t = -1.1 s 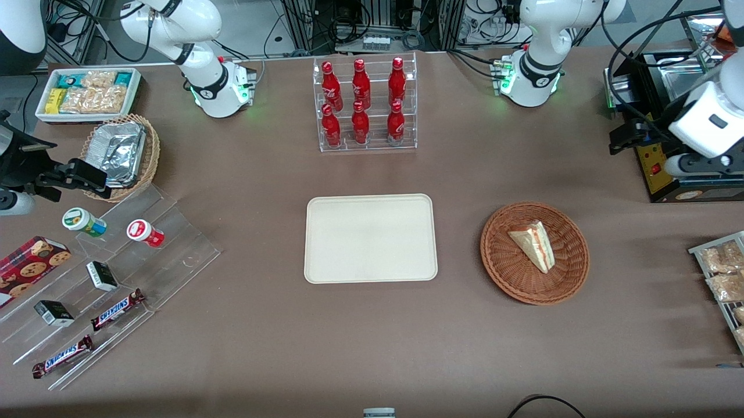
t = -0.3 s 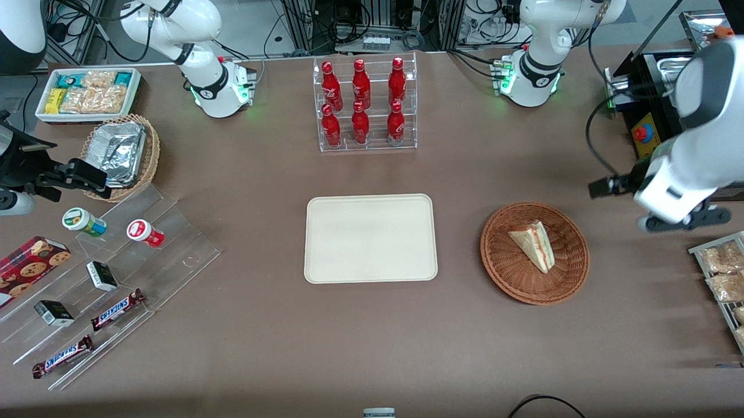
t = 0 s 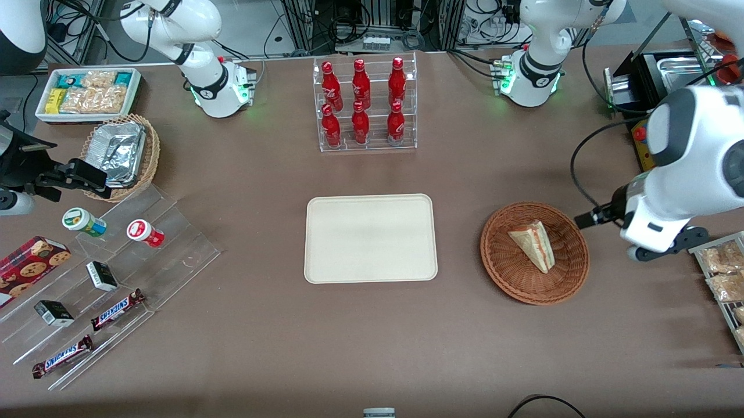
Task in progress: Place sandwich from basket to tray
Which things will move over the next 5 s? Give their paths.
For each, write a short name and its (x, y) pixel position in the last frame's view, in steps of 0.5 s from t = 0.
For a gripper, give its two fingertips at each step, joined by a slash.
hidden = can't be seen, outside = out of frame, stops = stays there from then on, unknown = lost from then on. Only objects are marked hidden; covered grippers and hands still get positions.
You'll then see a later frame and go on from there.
triangular sandwich: (534, 245) (534, 245) (534, 245) (534, 245) (535, 249) (529, 234) (492, 225) (407, 232) (377, 236) (373, 235) (370, 235)
gripper: (581, 221)/(619, 207) (546, 248)/(570, 225) (531, 249)/(553, 228) (520, 247)/(541, 228) (527, 243)/(534, 237) (547, 220)/(551, 217) (485, 199)/(491, 197) (397, 207)/(403, 206) (371, 218)/(375, 217) (367, 222)/(372, 221) (361, 224)/(375, 223)

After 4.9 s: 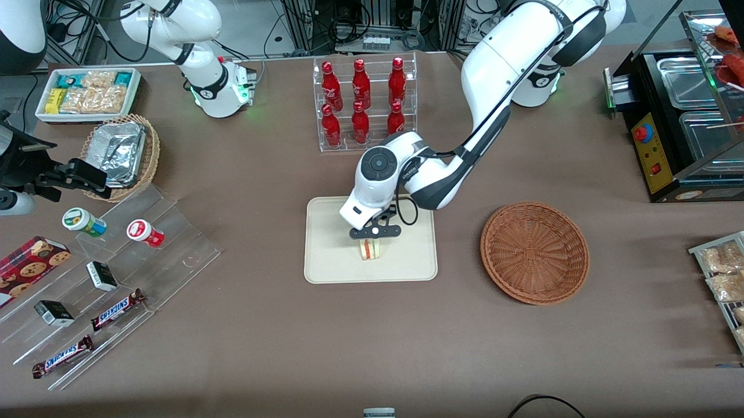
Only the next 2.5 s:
gripper: (364, 223)/(373, 222) (366, 230)/(397, 223) (437, 215)/(473, 199) (527, 204)/(568, 191) (568, 187)/(612, 180) (639, 169)/(685, 167)

